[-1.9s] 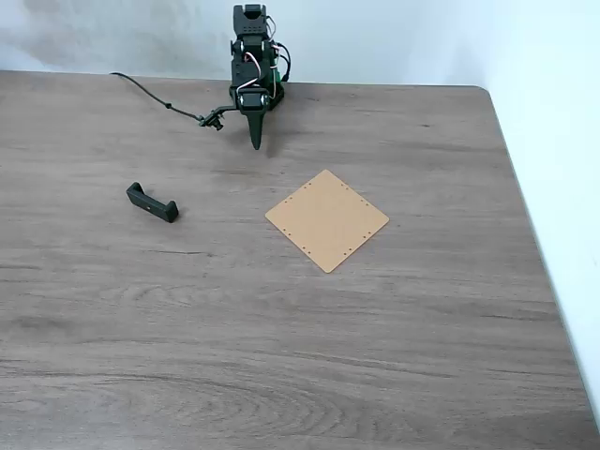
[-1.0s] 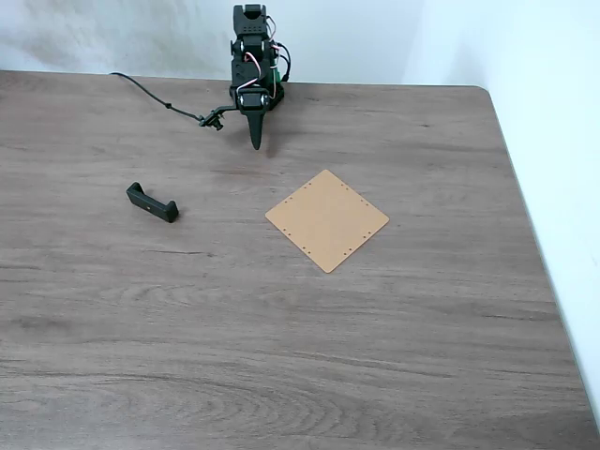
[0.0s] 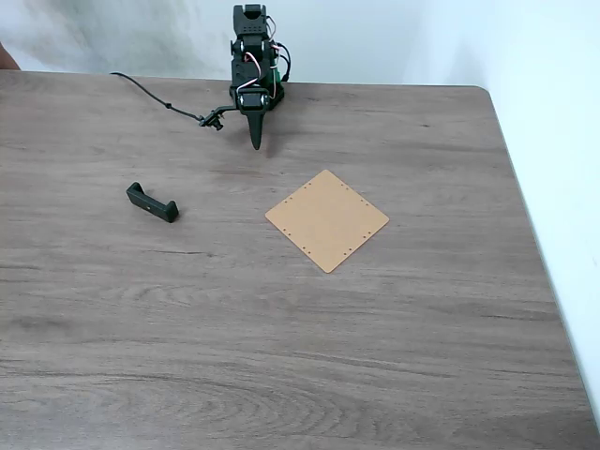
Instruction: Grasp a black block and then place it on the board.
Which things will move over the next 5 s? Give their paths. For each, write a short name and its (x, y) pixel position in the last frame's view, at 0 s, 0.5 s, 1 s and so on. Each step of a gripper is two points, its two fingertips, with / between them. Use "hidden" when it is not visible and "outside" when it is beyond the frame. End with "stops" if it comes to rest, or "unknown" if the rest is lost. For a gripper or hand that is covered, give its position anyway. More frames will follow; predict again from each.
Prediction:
black robot gripper: (256, 149)/(258, 149) (256, 149)/(258, 149) (255, 149)/(257, 149) (251, 148)/(254, 148) (217, 157)/(222, 158) (194, 174)/(213, 179) (173, 177)/(200, 182) (149, 176)/(180, 182) (130, 176)/(162, 180) (122, 185)/(154, 188) (120, 197)/(152, 198)

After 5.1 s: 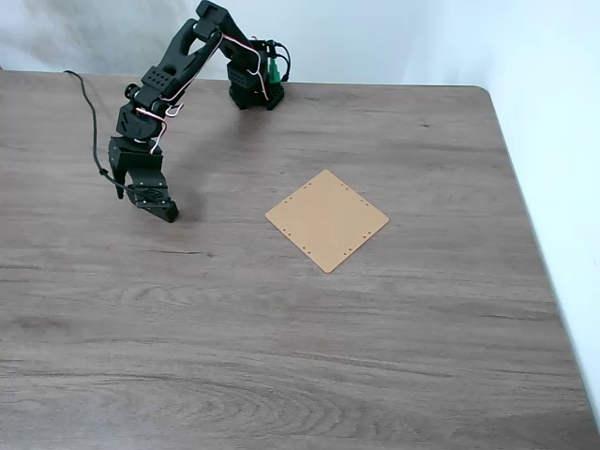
black U-shaped block: (152, 203) (147, 200) (141, 200) (167, 195) (249, 190) (302, 188) (318, 196) (323, 209) (328, 222) stops
black robot gripper: (120, 199)/(152, 200) (122, 197)/(137, 199) (116, 197)/(130, 200) (144, 188)/(157, 192) (233, 184)/(247, 186) (288, 184)/(303, 183) (305, 188)/(321, 188) (310, 194)/(329, 197) (316, 200)/(337, 205) (325, 191)/(340, 195) (335, 179)/(343, 179)

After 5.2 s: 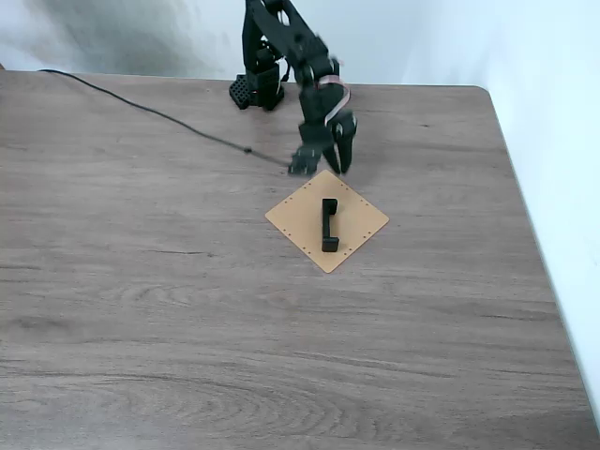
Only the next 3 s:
black robot gripper: (338, 173)/(344, 172) (284, 146)/(287, 146) (266, 146)/(268, 146) stops

